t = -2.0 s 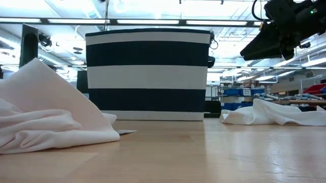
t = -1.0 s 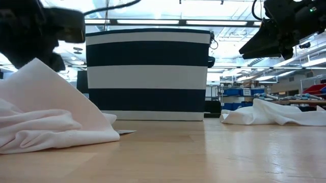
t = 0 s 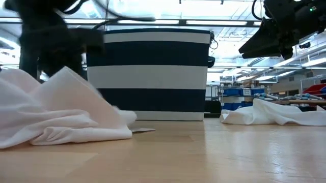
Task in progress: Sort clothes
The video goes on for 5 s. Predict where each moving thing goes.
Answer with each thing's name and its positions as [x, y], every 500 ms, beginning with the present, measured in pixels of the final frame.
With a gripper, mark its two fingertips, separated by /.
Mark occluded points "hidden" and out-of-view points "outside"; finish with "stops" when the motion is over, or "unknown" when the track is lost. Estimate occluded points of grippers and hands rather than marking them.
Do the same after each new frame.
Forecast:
pale pink cloth: [53, 112] [117, 89] [169, 38] [157, 14] [156, 40] hidden hidden hidden hidden hidden hidden
robot's left gripper: [83, 105]/[83, 105] [144, 31]/[144, 31] outside outside [154, 6]/[154, 6] [159, 67]/[159, 67] [160, 90]/[160, 90] [159, 72]/[161, 72] [155, 35]/[156, 33] [132, 2]/outside [106, 14]/[106, 11]

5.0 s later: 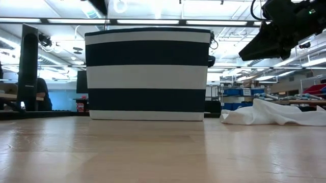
robot's left gripper: [106, 14]/[106, 11] [56, 47]/[53, 42] outside outside outside outside [79, 10]/[79, 10] outside [143, 15]/[144, 15] [146, 43]/[149, 43] [136, 24]/[138, 23]
robot's right gripper: [240, 55]/[242, 59] [238, 53]/[241, 57] [238, 52]/[241, 57] [237, 50]/[240, 55] stops

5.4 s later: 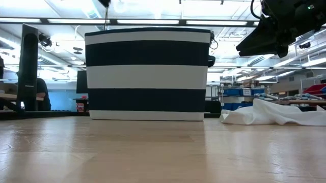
long salmon pink garment: hidden hidden hidden hidden hidden hidden [20, 69] [60, 59] [93, 51] [126, 43] [145, 38]
robot's left gripper: [108, 7]/[109, 3] outside [13, 34]/[10, 25] outside outside outside [17, 29]/[17, 29] outside outside outside [156, 20]/[156, 20]

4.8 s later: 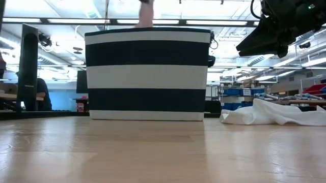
robot's left gripper: [147, 2]/[147, 2] [167, 47]/[167, 47] [167, 79]/[168, 78] [169, 67]/[172, 64] [165, 31]/[167, 27] outside [107, 1]/outside [40, 29]/[38, 19] outside outside outside

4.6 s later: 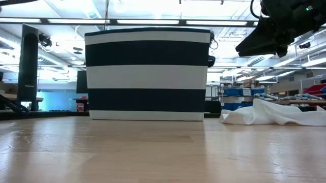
teal sock: hidden hidden hidden [75, 77] [134, 9] [135, 21] hidden hidden hidden hidden hidden
robot's left gripper: outside outside outside [63, 27]/[63, 27] outside outside [151, 40]/[151, 40] [163, 53]/[165, 52] [155, 46]/[157, 44] [129, 26]/[130, 22] [118, 4]/outside

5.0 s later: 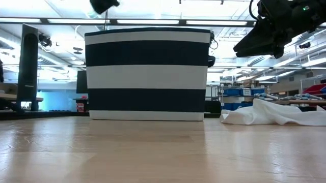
white cloth: [274, 115] [274, 115] [274, 115] [274, 115] [274, 115] [274, 115] [274, 115] [274, 116] [262, 111] [241, 77] [219, 20]
robot's left gripper: [118, 4]/outside [95, 27]/[91, 22] [81, 46]/[77, 42] [82, 52]/[79, 49] [81, 54]/[77, 50] [84, 55]/[81, 51] [85, 51]/[81, 48] stops
robot's right gripper: [234, 50]/[236, 55] [234, 50]/[236, 55] [235, 51]/[237, 56] [235, 58]/[238, 64] [234, 58]/[237, 64] [234, 64]/[237, 68] [244, 91]/[249, 93] [265, 107]/[269, 106] [253, 113]/[253, 113] [232, 58]/[232, 58] outside

